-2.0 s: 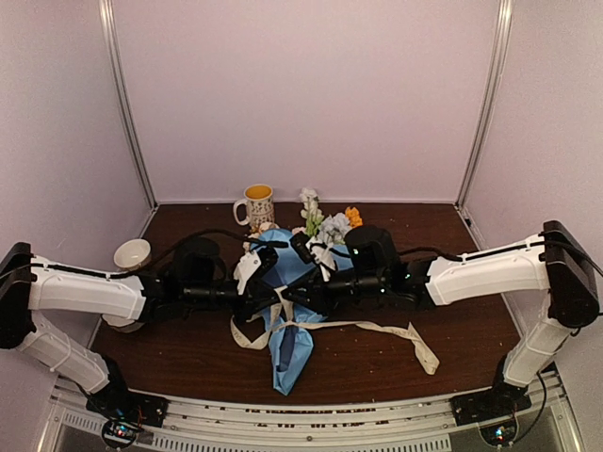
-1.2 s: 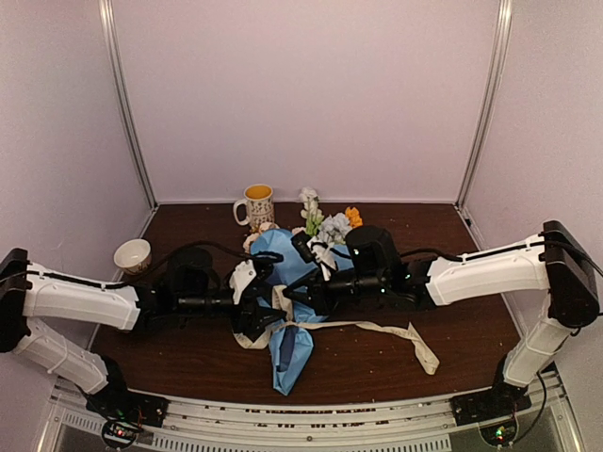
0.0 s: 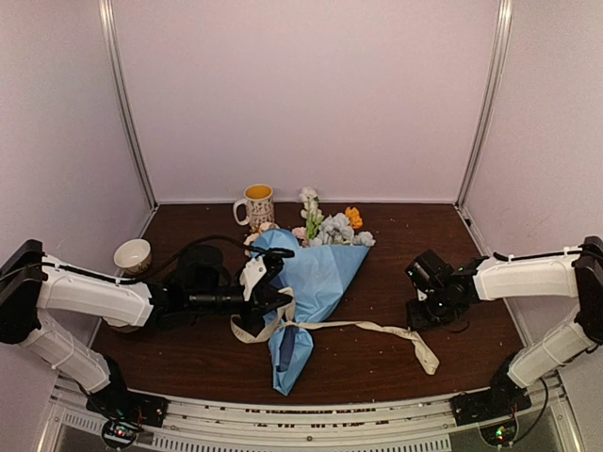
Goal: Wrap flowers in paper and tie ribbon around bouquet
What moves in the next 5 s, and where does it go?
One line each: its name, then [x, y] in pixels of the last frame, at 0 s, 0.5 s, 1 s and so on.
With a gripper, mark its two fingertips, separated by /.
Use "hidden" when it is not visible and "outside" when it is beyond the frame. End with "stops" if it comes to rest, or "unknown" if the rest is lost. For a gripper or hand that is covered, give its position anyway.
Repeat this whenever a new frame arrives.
cream ribbon: [325, 329] [326, 330] [326, 330] [309, 321] [291, 312] [280, 309] [288, 320] stops
robot's left gripper: [290, 299]/[290, 299] [290, 299]/[290, 299] [290, 301]/[290, 301] [289, 299]/[289, 299] [284, 303]/[284, 303] [277, 310]/[277, 310] [278, 308]/[278, 308] [278, 308]/[278, 308] [276, 305]/[280, 315] [251, 308]/[261, 319] [249, 328]/[249, 328]
robot's right gripper: [409, 322]/[427, 319] [400, 341]/[418, 336] [404, 346]/[419, 341] [407, 329]/[408, 329] [352, 234]/[353, 234] [216, 232]/[232, 229] [272, 264]/[282, 259] [268, 303]/[276, 295] [273, 302]/[273, 302] stops

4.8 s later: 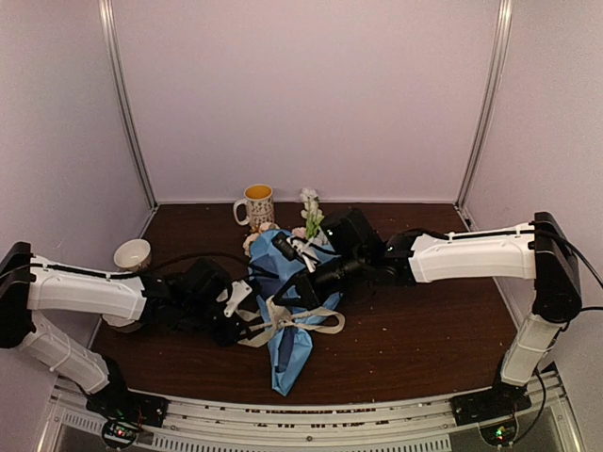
cream ribbon: [287, 322] [286, 321] [285, 328] [291, 330] [302, 339] stops
robot's left gripper: [240, 323]/[249, 333] [248, 331]/[248, 331] [295, 363]/[295, 363] [351, 366]/[351, 366] [336, 331]/[335, 371] [258, 287]/[275, 313] [281, 294]/[286, 301] [286, 301]/[286, 301] stops
robot's right gripper: [276, 300]/[276, 299] [281, 292]/[282, 292] [284, 277]/[284, 277] [286, 278]/[287, 278] [284, 281]/[285, 281] [279, 283]/[280, 283] [276, 284]/[277, 284] [304, 280]/[311, 278] [294, 307]/[302, 302] [298, 314]/[301, 311] [296, 297]/[305, 291]

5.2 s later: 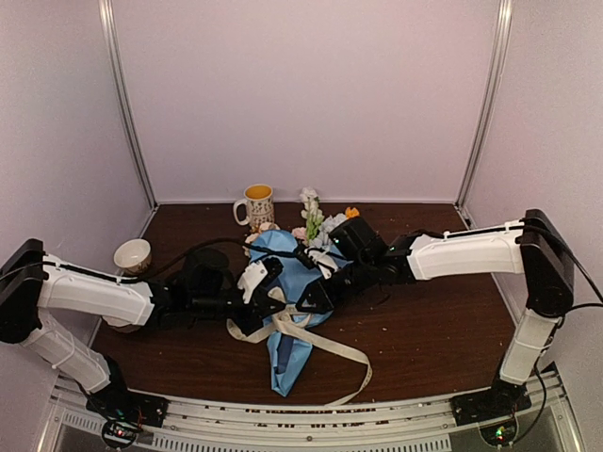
robot's left gripper: [283, 306]/[283, 306] [279, 306]/[279, 306] [278, 310]/[278, 310] [277, 311]/[277, 311] [276, 314]/[276, 314] [276, 313]/[276, 313] [276, 313]/[276, 313] [276, 311]/[276, 311] [272, 314]/[272, 314] [260, 309]/[260, 309] [255, 317]/[255, 317]
robot's right gripper: [297, 308]/[308, 302] [300, 311]/[301, 310] [293, 339]/[299, 332] [304, 288]/[312, 283] [288, 326]/[292, 324] [281, 331]/[285, 328] [281, 333]/[281, 332] [290, 317]/[290, 317] [325, 306]/[325, 306] [354, 334]/[354, 334] [364, 334]/[364, 334]

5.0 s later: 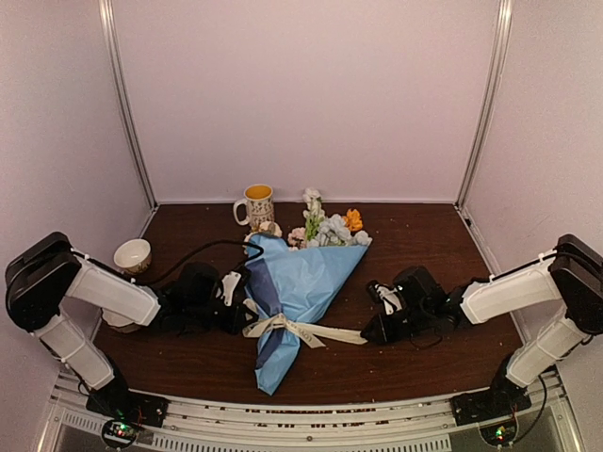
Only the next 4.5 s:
robot's left gripper: [255, 317]/[255, 317] [258, 321]/[258, 321] [235, 311]/[253, 317] [222, 303]/[240, 309] [236, 315]/[252, 321] [243, 314]/[257, 319] [245, 313]/[259, 319] [243, 314]/[259, 321] [196, 244]/[226, 250] [135, 247]/[169, 248]
robot's right gripper: [364, 335]/[364, 335] [364, 334]/[369, 333] [319, 320]/[330, 315] [299, 340]/[313, 332] [306, 338]/[308, 337] [317, 339]/[317, 338] [329, 375]/[330, 374] [339, 382]/[354, 369] [429, 227]/[456, 239] [461, 248]/[486, 263]

